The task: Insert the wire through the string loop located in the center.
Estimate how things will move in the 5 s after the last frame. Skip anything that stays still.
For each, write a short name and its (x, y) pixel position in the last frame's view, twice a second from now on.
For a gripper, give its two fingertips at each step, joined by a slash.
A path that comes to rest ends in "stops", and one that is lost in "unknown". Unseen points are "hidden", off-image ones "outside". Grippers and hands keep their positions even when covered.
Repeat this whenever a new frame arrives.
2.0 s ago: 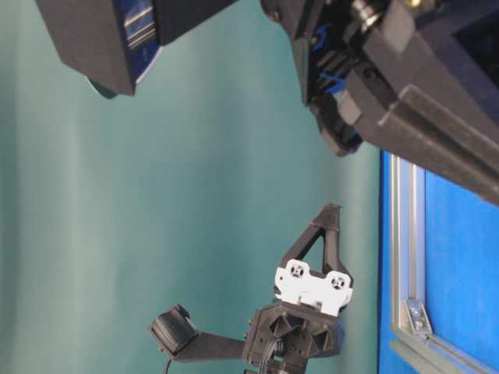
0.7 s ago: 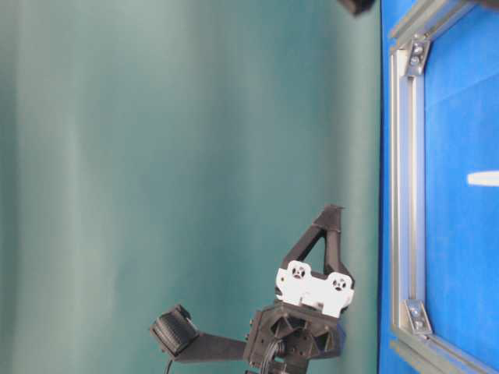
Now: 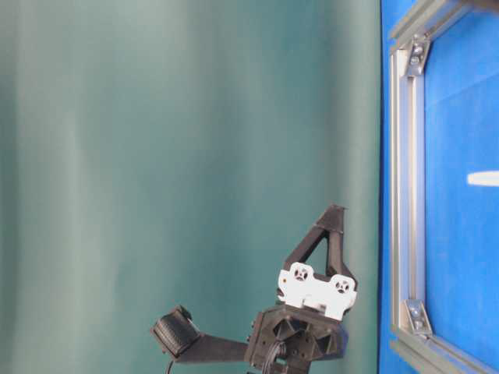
black USB cable: hidden (477, 118) (477, 118) (477, 118) (477, 118) (483, 158) (490, 199) (496, 239) stops
left gripper: (342, 207)/(337, 205) (343, 207)/(338, 205) (343, 207)/(338, 205) (343, 207)/(338, 205) (343, 207)/(338, 205) (343, 207)/(338, 205) (344, 207)/(338, 205) (344, 207)/(338, 205) (382, 225)/(374, 221) (420, 242)/(411, 238) (458, 259)/(447, 255)
right gripper: outside (471, 58)/(463, 62) (471, 58)/(463, 62) (471, 58)/(463, 62) (471, 58)/(463, 62) (480, 99)/(472, 102) (489, 141)/(481, 143) (497, 183)/(490, 184) stops

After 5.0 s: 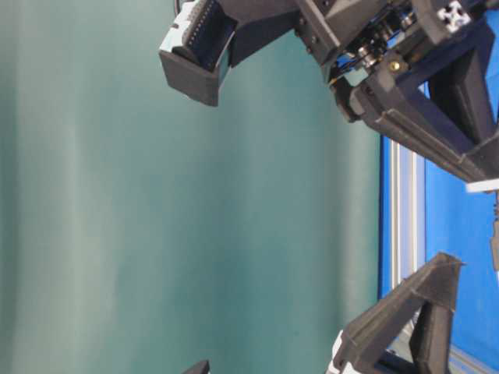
black USB cable: (496, 240) (496, 239) (496, 235) (496, 235) (496, 235) (496, 235) (496, 235) (494, 236) (493, 236) (492, 234) (493, 222)
left gripper: (458, 259)/(447, 255) (478, 257)/(446, 247) (497, 250)/(489, 240) (497, 245)/(497, 236) (497, 245)/(497, 236) (497, 245)/(497, 236) (497, 245)/(497, 236) (497, 255)/(497, 249) (497, 266)/(497, 264) stops
right gripper: (497, 183)/(490, 185) (497, 183)/(490, 185) (497, 183)/(490, 185) (497, 183)/(490, 185) (497, 183)/(490, 185) (497, 183)/(490, 185) (497, 183)/(490, 185) (497, 183)/(490, 184) (497, 182)/(489, 183) (497, 176)/(485, 178) (497, 148)/(477, 168)

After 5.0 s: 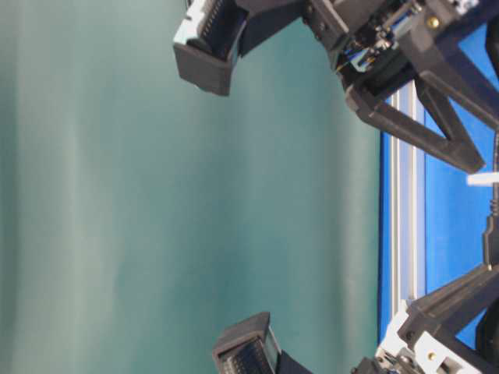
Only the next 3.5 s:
black USB cable: (493, 222) (488, 288) (489, 328) (495, 351) hidden hidden hidden hidden
right gripper: (497, 148)/(477, 168) (497, 143)/(477, 165) (497, 141)/(476, 165) (497, 142)/(475, 165) (497, 144)/(473, 167) (457, 147)/(408, 166) (405, 139)/(366, 161) (398, 136)/(361, 159)

